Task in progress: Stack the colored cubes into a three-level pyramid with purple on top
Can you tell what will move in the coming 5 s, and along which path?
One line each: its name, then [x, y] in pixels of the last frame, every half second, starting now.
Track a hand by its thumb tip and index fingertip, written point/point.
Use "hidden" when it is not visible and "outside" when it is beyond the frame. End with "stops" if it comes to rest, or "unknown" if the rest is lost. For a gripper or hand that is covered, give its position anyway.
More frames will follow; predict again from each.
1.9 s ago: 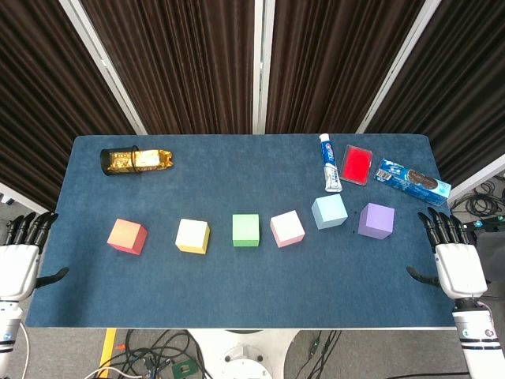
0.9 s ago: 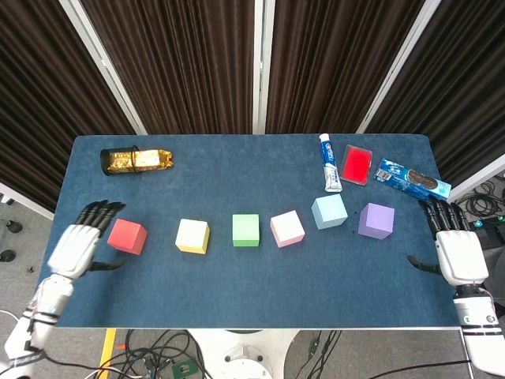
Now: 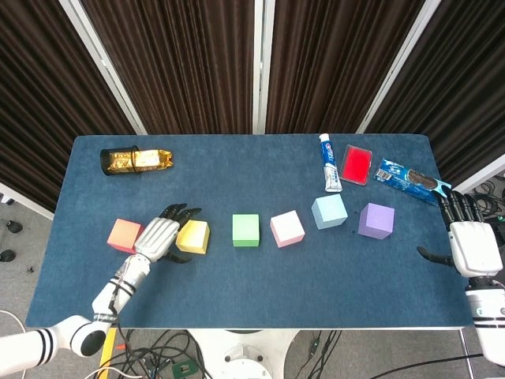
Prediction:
yellow cube: [193, 236] [193, 236] [202, 230] [211, 229] [216, 229] stops
left robot hand: [190, 259]/[200, 209] [192, 249]/[202, 207] [203, 244]/[209, 200] [212, 242]/[218, 199] [218, 242]/[224, 199] [220, 242]/[226, 199] [220, 244]/[227, 201] [220, 245]/[227, 203] [214, 247]/[222, 203] [175, 251]/[180, 203] [110, 255]/[106, 206]
right robot hand: [417, 248]/[433, 191] [418, 246]/[434, 189] [420, 248]/[437, 192] [423, 249]/[440, 194] [424, 250]/[442, 195] [424, 251]/[441, 196] [422, 252]/[439, 197] [422, 252]/[438, 197] [419, 252]/[434, 197] [391, 252]/[392, 197] [336, 253]/[314, 204]

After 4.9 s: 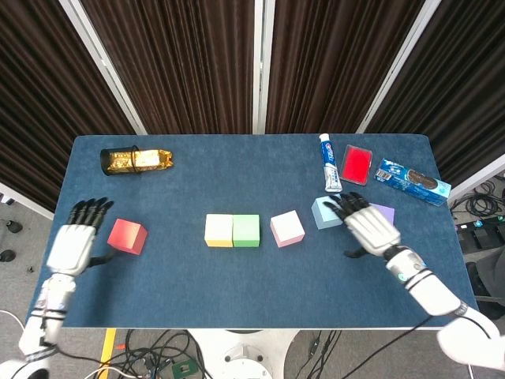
pink cube: [287, 229] [287, 229] [288, 227] [285, 227] [277, 229] [273, 231] stops
left robot hand: [115, 252]/[113, 202] [95, 264]/[88, 215] [86, 270]/[76, 221] [84, 272]/[73, 223] [82, 273]/[71, 225] [82, 274]/[71, 225] [83, 274]/[72, 225] [84, 275]/[73, 226] stops
right robot hand: [345, 253]/[324, 203] [313, 251]/[288, 206] [293, 245]/[270, 203] [284, 242]/[264, 199] [274, 244]/[256, 201] [270, 245]/[252, 202] [269, 245]/[252, 201] stops

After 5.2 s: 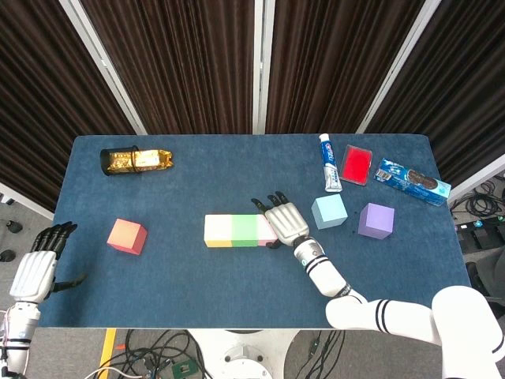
left robot hand: [85, 275]/[77, 225] [86, 275]/[78, 225] [87, 275]/[79, 225] [88, 275]/[80, 225] [88, 275]/[80, 225] [89, 274]/[80, 225] [90, 273]/[80, 225] [97, 270]/[90, 222] [105, 268]/[100, 218] [105, 267]/[100, 218] [102, 265]/[98, 216]
right robot hand: [266, 244]/[252, 200] [266, 245]/[251, 200] [267, 245]/[252, 200] [267, 245]/[252, 200] [267, 245]/[252, 200] [267, 246]/[251, 200] [269, 246]/[253, 198] [304, 233]/[289, 184] [335, 232]/[316, 185] [338, 233]/[316, 187] [332, 227]/[311, 179]

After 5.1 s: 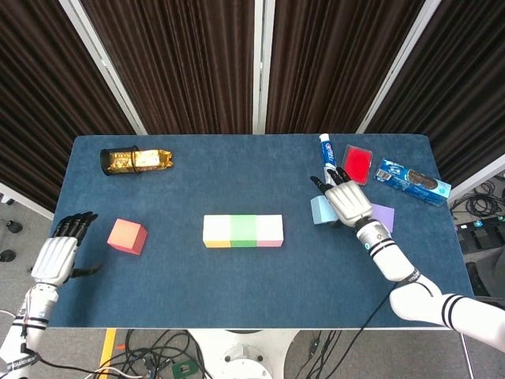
light blue cube: [327, 208] [308, 205] [275, 216] [266, 220] [263, 222] stops
left robot hand: [101, 265]/[98, 215] [103, 263]/[99, 212] [99, 265]/[93, 216] [97, 266]/[89, 216] [96, 266]/[88, 216] [96, 266]/[89, 216] [95, 267]/[88, 217] [95, 268]/[88, 218] [97, 268]/[90, 218] [108, 264]/[103, 216] [124, 256]/[125, 211]
right robot hand: [331, 225]/[310, 177] [309, 220]/[294, 169] [277, 231]/[258, 180] [265, 234]/[247, 185] [261, 235]/[244, 186] [259, 236]/[242, 187] [258, 235]/[242, 186] [257, 235]/[242, 186] [257, 235]/[243, 184] [270, 230]/[257, 176] [309, 221]/[301, 162]

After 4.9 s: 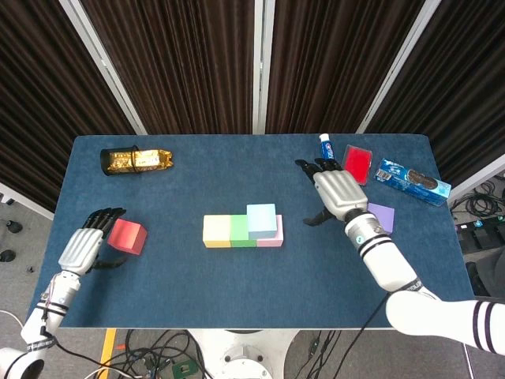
red cube: [127, 236] [127, 236] [127, 236] [131, 226] [145, 219] [181, 219] [207, 220] [217, 221] [222, 221] [224, 221] [227, 221]
left robot hand: [127, 256]/[125, 210] [113, 257]/[123, 214] [118, 248]/[133, 208] [124, 238]/[129, 195] [139, 232]/[138, 187] [176, 231]/[178, 184] [203, 232]/[205, 186] [214, 233]/[216, 187] [221, 232]/[222, 187] [223, 232]/[224, 187] [224, 233]/[227, 188]
right robot hand: [304, 220]/[295, 161] [331, 224]/[327, 165] [338, 227]/[336, 169] [358, 225]/[363, 168] [365, 221]/[369, 163] [361, 218]/[367, 160] [365, 215]/[371, 159] [365, 216]/[371, 160] stops

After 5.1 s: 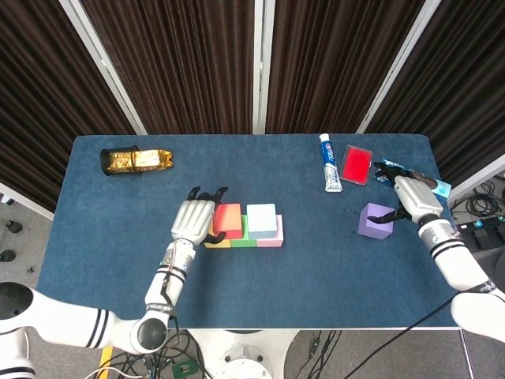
left robot hand: [225, 234]/[227, 188] [228, 233]/[230, 189] [229, 235]/[230, 191] [228, 236]/[230, 192] [201, 233]/[200, 189] [136, 226]/[126, 181] [81, 237]/[59, 196] [74, 250]/[56, 207] [80, 256]/[63, 211] [83, 257]/[68, 212] [86, 257]/[70, 212]
right robot hand: [368, 218]/[374, 163] [368, 219]/[374, 165] [368, 219]/[373, 166] [366, 220]/[371, 167] [350, 222]/[352, 168] [315, 223]/[312, 167] [261, 233]/[250, 177] [233, 240]/[216, 189] [230, 238]/[214, 187] stops

